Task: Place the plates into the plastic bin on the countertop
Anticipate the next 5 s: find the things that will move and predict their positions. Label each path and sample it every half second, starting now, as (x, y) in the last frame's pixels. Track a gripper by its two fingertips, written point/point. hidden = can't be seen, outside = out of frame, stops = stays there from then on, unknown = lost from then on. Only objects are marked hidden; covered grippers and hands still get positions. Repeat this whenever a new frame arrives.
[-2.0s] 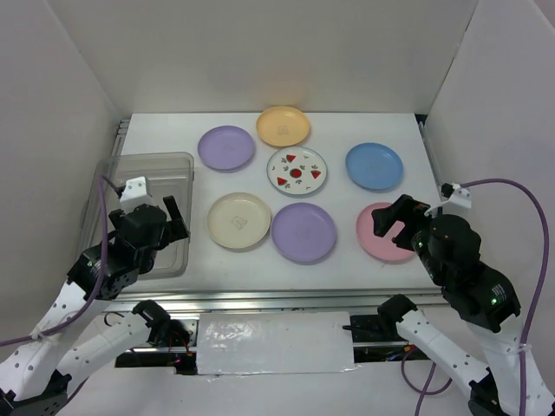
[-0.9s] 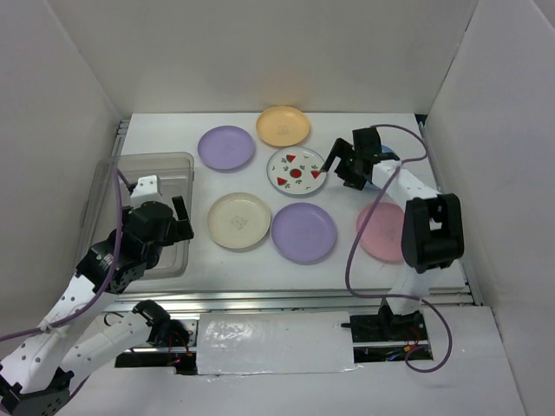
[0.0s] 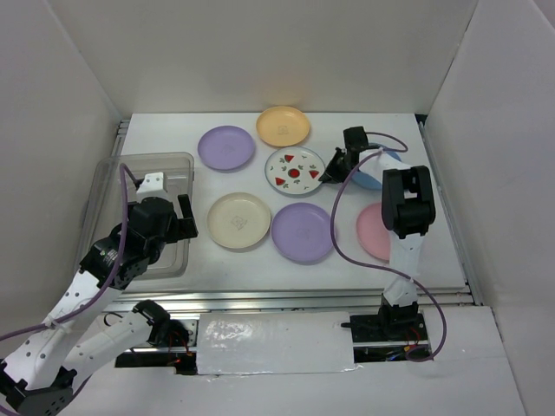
white watermelon-pattern plate: (295, 171) (301, 170) (284, 162) (271, 177) (257, 179) (178, 174) (148, 196) (150, 199) (151, 205) stops
robot's left gripper: (160, 222)/(193, 217) (162, 222)/(195, 218) (197, 205)/(225, 201) (226, 184)/(243, 177) (238, 175)/(238, 175) (144, 185)/(144, 185) (125, 209)/(125, 209) (128, 210)/(128, 208) (120, 225)/(129, 198) (108, 201)/(129, 176) (124, 215)/(149, 196)
robot's right gripper: (322, 181)/(322, 181) (330, 176)/(330, 176) (320, 166)/(320, 166) (308, 179)/(308, 179) (296, 180)/(309, 187) (303, 186)/(320, 195) (301, 196)/(317, 202) (301, 205)/(315, 209) (295, 210)/(312, 214) (322, 215)/(345, 229) (332, 236)/(333, 237)

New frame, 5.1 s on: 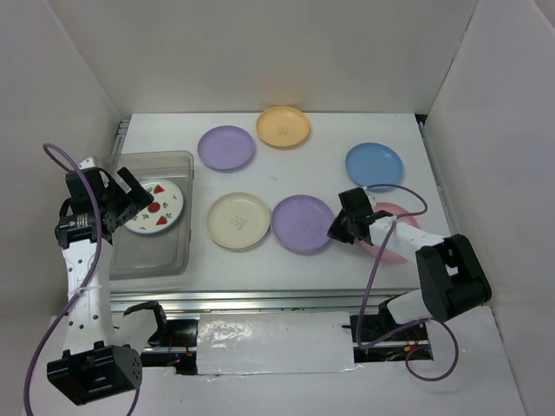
purple plate: (303, 224) (301, 198) (286, 209) (286, 206) (162, 167) (144, 189) (149, 205) stops
cream plate: (238, 220) (238, 220) (238, 220) (238, 220) (238, 220) (238, 220) (238, 220) (238, 220) (243, 211) (257, 212) (261, 216)
robot's left gripper: (126, 214)/(151, 195) (217, 194)/(240, 189) (257, 193)/(273, 192) (257, 195)/(257, 195) (137, 180)/(137, 180) (117, 208)/(117, 208) (111, 224)/(126, 198) (112, 215)/(136, 192) (166, 212)/(192, 199) (214, 203)/(239, 198) (231, 201)/(233, 201)
robot's right gripper: (331, 235)/(331, 235) (334, 210)/(334, 210) (321, 216)/(321, 216) (319, 212)/(324, 214) (310, 211)/(336, 222) (303, 218)/(329, 226) (286, 218)/(312, 225) (260, 210)/(281, 216) (278, 220)/(278, 220) (296, 213)/(296, 213) (295, 216)/(295, 216)

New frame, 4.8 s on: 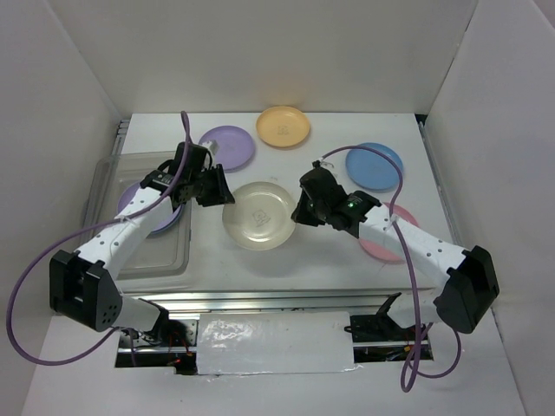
cream plate: (259, 216) (243, 210) (165, 188) (134, 198) (147, 203) stops
pink plate: (388, 231) (388, 231) (388, 231) (388, 231) (388, 231) (388, 231) (388, 231) (388, 232) (375, 218) (309, 211) (283, 212)
robot's left gripper: (228, 202)/(235, 200) (231, 202)/(231, 202) (130, 199)/(130, 199) (110, 222)/(110, 222) (110, 228)/(123, 205) (152, 195)/(180, 181) (177, 215)/(206, 208) (176, 216)/(205, 209) (172, 215)/(201, 208) (221, 214)/(244, 210) (249, 214)/(255, 213)
robot's right gripper: (295, 216)/(295, 216) (281, 210)/(305, 216) (313, 200)/(338, 211) (332, 203)/(357, 213) (338, 204)/(363, 214) (391, 210)/(411, 234) (398, 234)/(413, 261) (390, 246)/(404, 268) (389, 243)/(389, 243) (336, 226)/(336, 226) (309, 222)/(309, 222)

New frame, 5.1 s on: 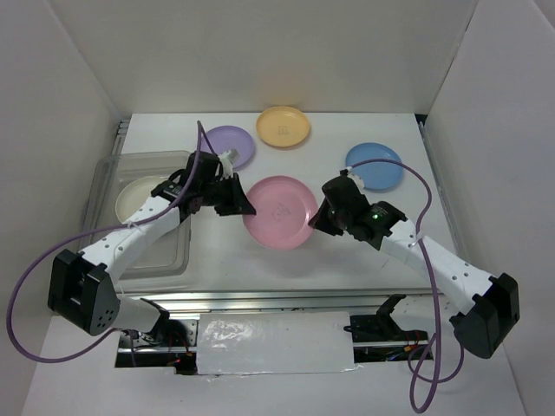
pink plate: (280, 212) (171, 176) (155, 194) (148, 202) stops
blue plate: (374, 166) (374, 166) (374, 166) (374, 166) (374, 166) (372, 164) (368, 164) (306, 172) (281, 187) (197, 179) (158, 185)
robot's left gripper: (253, 212)/(254, 212) (151, 192)/(151, 191) (127, 215)/(130, 211) (104, 217)/(124, 192) (136, 209)/(163, 194) (151, 220)/(179, 208) (159, 216)/(187, 206) (235, 175)/(260, 172) (246, 178)/(260, 176) (198, 173)/(198, 173) (118, 204)/(118, 204)
robot's right gripper: (311, 223)/(312, 223) (324, 202)/(347, 218) (322, 202)/(345, 215) (329, 196)/(351, 211) (384, 172)/(400, 194) (389, 174)/(396, 183) (387, 182)/(387, 182) (332, 183)/(332, 183) (311, 196)/(311, 196) (312, 191)/(336, 203) (311, 202)/(335, 212)

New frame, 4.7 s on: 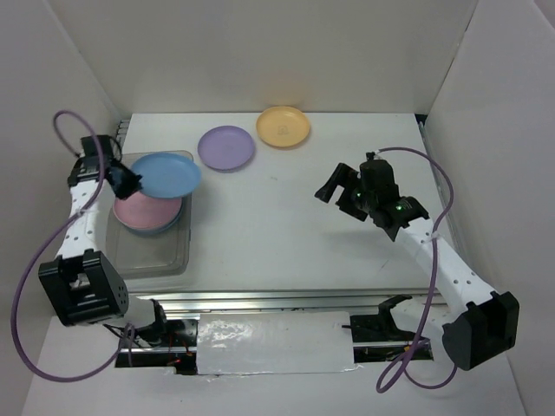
blue plate: (166, 175) (154, 191) (147, 200) stops
purple plate: (226, 147) (226, 147) (226, 147) (226, 147) (226, 147) (227, 147) (227, 147) (228, 148) (239, 138) (207, 150) (156, 176)
robot's left gripper: (141, 187)/(141, 187) (114, 217)/(127, 195) (123, 192)/(143, 168) (221, 176)/(241, 156) (232, 172)/(240, 146) (226, 178)/(231, 153) (224, 179)/(228, 158) (220, 172)/(221, 167) (222, 165)/(222, 165) (196, 126)/(196, 125) (134, 197)/(134, 197)
robot's right gripper: (317, 194)/(341, 207) (310, 202)/(334, 212) (304, 203)/(327, 212) (326, 197)/(347, 210) (322, 209)/(341, 220) (320, 219)/(339, 226) (323, 223)/(342, 228) (324, 225)/(343, 230) (327, 224)/(346, 228) (331, 222)/(349, 226) (324, 218)/(344, 223)

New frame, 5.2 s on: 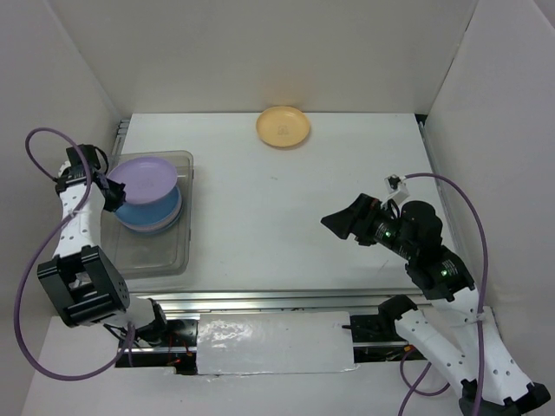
purple plate: (142, 180) (145, 193) (147, 198) stops
orange plate: (283, 127) (283, 127) (283, 127) (283, 127) (283, 127) (283, 127) (287, 129) (281, 139) (194, 144) (142, 164) (142, 192)
robot's left gripper: (122, 202)/(122, 201) (104, 219)/(120, 191) (163, 187)/(187, 171) (247, 152)/(270, 143) (253, 152)/(271, 139) (256, 148)/(270, 135) (263, 146)/(266, 143) (258, 154)/(258, 154) (174, 124)/(175, 123) (106, 200)/(107, 199) (112, 209)/(113, 208)
robot's right gripper: (322, 218)/(342, 223) (314, 220)/(334, 224) (310, 197)/(333, 208) (339, 200)/(359, 211) (337, 222)/(359, 230) (338, 230)/(359, 235) (345, 234)/(365, 236) (350, 235)/(370, 235) (337, 234)/(357, 238) stops

